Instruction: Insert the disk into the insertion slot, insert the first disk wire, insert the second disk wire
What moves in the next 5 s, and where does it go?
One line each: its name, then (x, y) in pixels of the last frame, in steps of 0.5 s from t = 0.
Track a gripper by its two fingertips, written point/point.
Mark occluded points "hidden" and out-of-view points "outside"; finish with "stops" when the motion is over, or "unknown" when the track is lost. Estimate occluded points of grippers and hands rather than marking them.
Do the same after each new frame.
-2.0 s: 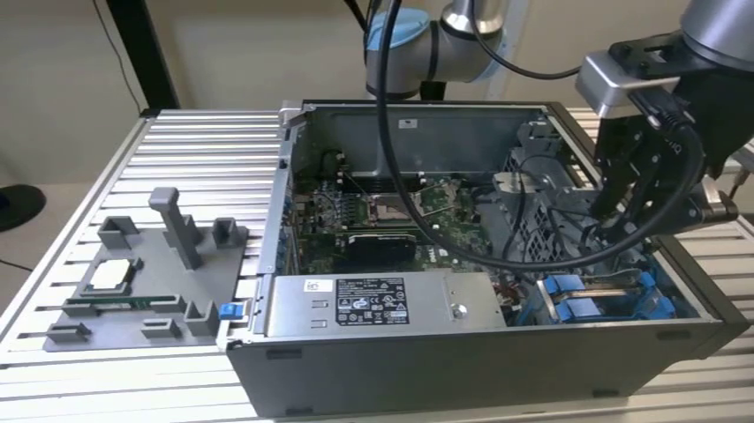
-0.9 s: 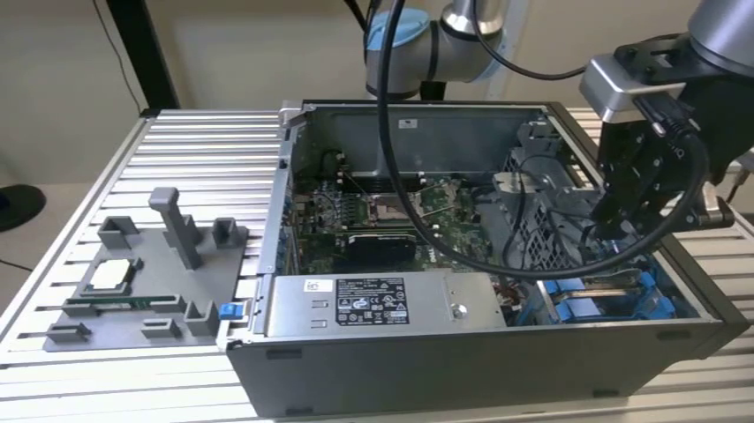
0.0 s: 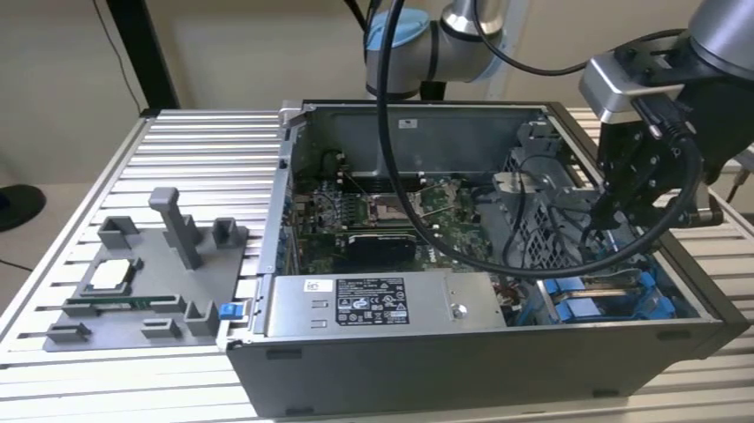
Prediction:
gripper: (603, 218)/(603, 218) (603, 218)/(603, 218) (602, 221)/(602, 221) (607, 226)/(607, 226) (612, 229)/(612, 229) (614, 231)/(614, 231) (617, 232)/(617, 232) (619, 233)/(619, 233) (620, 234)/(620, 234) stops

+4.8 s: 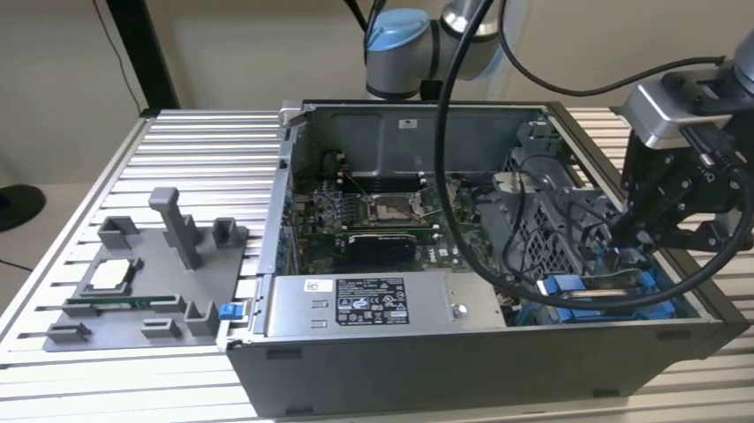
gripper: (623, 237)/(623, 237) (624, 238)/(624, 238) (624, 242)/(624, 242) (624, 247)/(624, 247) (626, 251)/(626, 251) (626, 252)/(626, 252) (626, 252)/(626, 252) (626, 252)/(626, 252) (626, 253)/(626, 253) stops

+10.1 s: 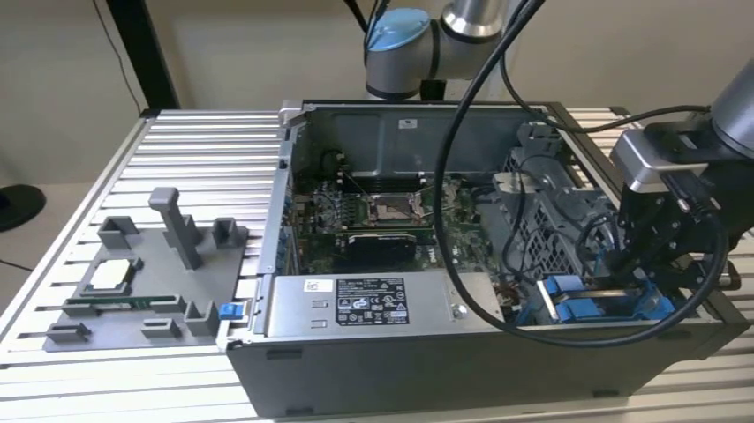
gripper: (622, 273)/(622, 273) (619, 276)/(619, 276) (607, 236)/(647, 308) (607, 236)/(647, 308) (607, 236)/(647, 308) (608, 234)/(649, 306) (613, 226)/(655, 299) (618, 217)/(663, 290) (624, 206)/(671, 280) (628, 200)/(677, 274) (629, 199)/(677, 273)

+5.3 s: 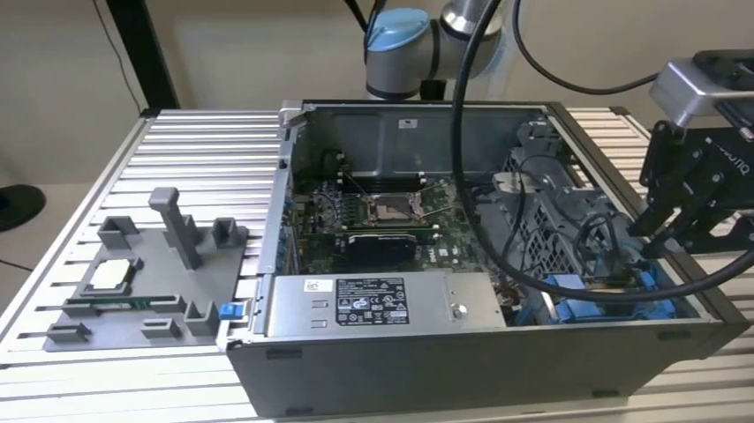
gripper: (631, 199)/(680, 273) (640, 199)/(690, 273) (650, 198)/(702, 272) (654, 198)/(706, 272) (657, 199)/(710, 272) (656, 201)/(707, 274) (652, 203)/(702, 275) (649, 205)/(696, 276) (648, 204)/(694, 276) (647, 205)/(693, 277) (644, 208)/(689, 280)

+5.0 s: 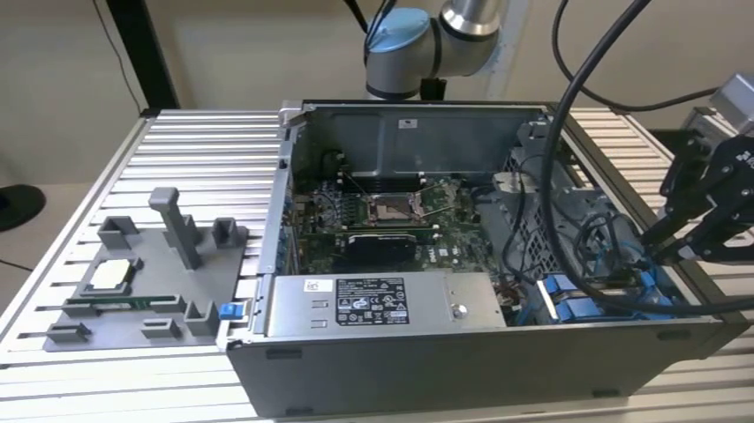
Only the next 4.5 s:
gripper: (644, 208)/(689, 280) (643, 208)/(687, 279) (643, 206)/(685, 278) (651, 246)/(651, 246) (651, 244)/(651, 244) (652, 241)/(652, 241) (652, 239)/(652, 239) (652, 237)/(652, 237) (646, 236)/(646, 236) (637, 236)/(637, 236)

